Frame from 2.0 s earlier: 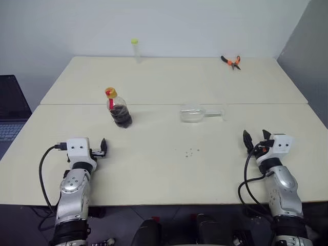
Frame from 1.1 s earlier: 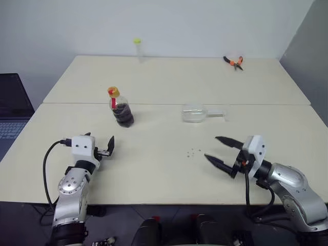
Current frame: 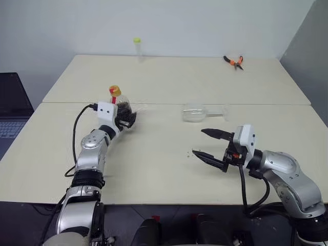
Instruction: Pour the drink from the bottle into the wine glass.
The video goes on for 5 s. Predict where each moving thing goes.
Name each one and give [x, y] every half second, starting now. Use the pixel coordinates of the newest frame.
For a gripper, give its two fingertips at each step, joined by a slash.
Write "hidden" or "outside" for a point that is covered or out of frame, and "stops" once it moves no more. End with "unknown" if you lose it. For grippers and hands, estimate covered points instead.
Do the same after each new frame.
plastic bottle of dark drink: [122, 108] [125, 106] [149, 124] [178, 148] [186, 153] [187, 153] [190, 154] [190, 155] [191, 154] [191, 154] [195, 155]
yellow bottle cap: [115, 91] [118, 90] [147, 108] [183, 130] [193, 136] [194, 137] [199, 139] [198, 141] [199, 139] [199, 139] [208, 140]
left gripper: [136, 112]/[113, 107] [134, 109]/[116, 105] [157, 130]/[146, 122] [186, 156]/[181, 143] [194, 162]/[190, 147] [195, 162]/[191, 148] [196, 163]/[192, 150] [196, 165]/[192, 151] [197, 163]/[193, 150] [197, 163]/[193, 150] [200, 164]/[196, 151]
right gripper: [192, 151]/[201, 130] [191, 151]/[199, 130] [190, 147]/[200, 126] [188, 142]/[200, 122] [187, 144]/[198, 124] [189, 141]/[194, 131] [198, 144]/[195, 132] [195, 141]/[203, 121] [190, 139]/[203, 124] [193, 141]/[199, 133] [205, 145]/[203, 134]

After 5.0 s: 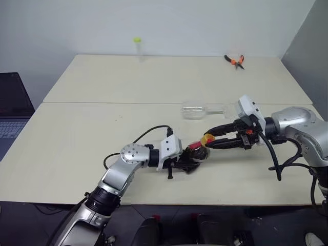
plastic bottle of dark drink: [195, 155] [193, 156] [195, 155] [194, 151] [194, 148] [193, 147] stops
yellow bottle cap: [208, 140] [203, 142] [205, 140] [204, 135] [204, 133] [203, 132] [203, 132] [203, 132] [203, 132] [203, 132] [212, 128]
left gripper: [200, 164]/[196, 151] [198, 165]/[194, 152] [199, 164]/[195, 151] [198, 159]/[194, 147] [199, 157]/[194, 144] stops
right gripper: [205, 145]/[203, 134] [195, 136]/[203, 118] [202, 143]/[211, 127] [198, 136]/[208, 121] [200, 137]/[211, 123] [215, 144]/[225, 130] [195, 132]/[207, 115] [207, 137]/[217, 121] [198, 135]/[208, 121] [196, 132]/[203, 123] [206, 127]/[212, 122]

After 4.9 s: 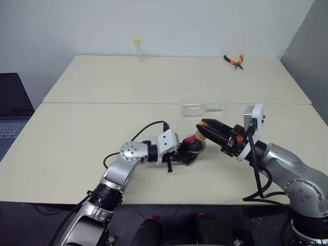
plastic bottle of dark drink: [193, 147] [191, 142] [171, 129] [151, 115] [125, 106] [112, 106] [111, 107] [110, 107] [108, 108] [107, 108] [105, 108]
yellow bottle cap: [202, 127] [253, 135] hidden hidden [255, 150] [255, 150] hidden hidden hidden hidden hidden
clear wine glass: [201, 108] [201, 108] [201, 108] [201, 108] [201, 108] [201, 108] [201, 108] [201, 108] [200, 108] [194, 106] [187, 103]
left gripper: [198, 156]/[193, 143] [196, 150]/[190, 139] [177, 136]/[167, 127] [158, 122]/[145, 115] [132, 111]/[116, 108] [124, 111]/[104, 108] [130, 131]/[110, 126] [149, 141]/[132, 131] [165, 139]/[152, 124] [166, 140]/[154, 124] [161, 143]/[149, 127]
right gripper: [196, 126]/[201, 120] [245, 133]/[253, 129] [224, 136]/[235, 125] [203, 138]/[217, 121] [172, 141]/[185, 119] [161, 144]/[172, 122] [172, 145]/[184, 124] [194, 134]/[203, 115] [210, 116]/[214, 98] [205, 112]/[208, 98] [193, 114]/[197, 105]

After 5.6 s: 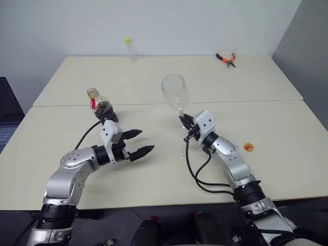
plastic bottle of dark drink: [104, 109] [106, 108] [106, 108] [106, 108] [106, 108] [109, 107] [110, 107] [110, 107] [110, 105] [109, 104] [112, 93]
clear wine glass: [177, 100] [174, 104] [172, 113] [173, 114] [174, 114] stops
left gripper: [154, 146]/[142, 131] [153, 150]/[143, 133] [154, 151]/[143, 134] [153, 143]/[141, 124] [149, 138]/[135, 119] [139, 136]/[120, 122] [124, 125]/[102, 118] [118, 113]/[94, 110] [118, 108]/[97, 106] [117, 104]/[99, 102] [120, 92]/[101, 90]
right gripper: [179, 116]/[183, 113] [171, 123]/[178, 118] [166, 132]/[177, 123] [167, 137]/[180, 125] [179, 154]/[191, 137] [188, 163]/[197, 140] [184, 160]/[191, 133] [179, 154]/[186, 126] [176, 148]/[185, 121] [173, 142]/[184, 115] [172, 138]/[185, 113]

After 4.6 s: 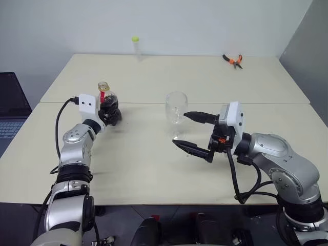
plastic bottle of dark drink: [109, 104] [113, 90] [140, 92] [151, 85] [150, 83] [152, 80] [153, 76] [153, 76] [152, 78] [152, 77] [153, 75]
left gripper: [117, 103]/[99, 101] [120, 90]/[101, 87] [147, 97]/[134, 87] [156, 87]/[147, 77] [154, 79]/[147, 76] [155, 75]/[149, 80] [156, 70]/[149, 78] [156, 71]/[149, 79] [156, 73]/[149, 81] [156, 71]/[149, 80] [156, 69]/[149, 79]
right gripper: [172, 140]/[183, 114] [172, 138]/[186, 113] [179, 129]/[194, 106] [176, 126]/[193, 106] [176, 120]/[194, 102] [174, 118]/[192, 100] [173, 122]/[191, 104] stops

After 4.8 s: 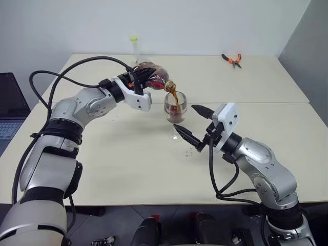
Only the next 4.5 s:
plastic bottle of dark drink: [153, 76] [153, 75] [152, 74] [150, 76] [136, 85] [122, 95] [115, 105] stops
left gripper: [156, 69]/[149, 79] [155, 68]/[149, 78] [155, 67]/[149, 77] [153, 69]/[145, 79] [141, 83]/[129, 87] [129, 97]/[113, 95] [123, 107]/[105, 105] [122, 110]/[100, 108] [115, 118]/[90, 116] [121, 124]/[97, 121]
right gripper: [173, 124]/[191, 106] [173, 124]/[191, 106] [173, 124]/[191, 106] [172, 126]/[190, 107] [169, 130]/[185, 109] [166, 135]/[180, 111] [164, 132]/[178, 107] [167, 133]/[182, 109] [190, 135]/[207, 119] [217, 124]/[237, 120]

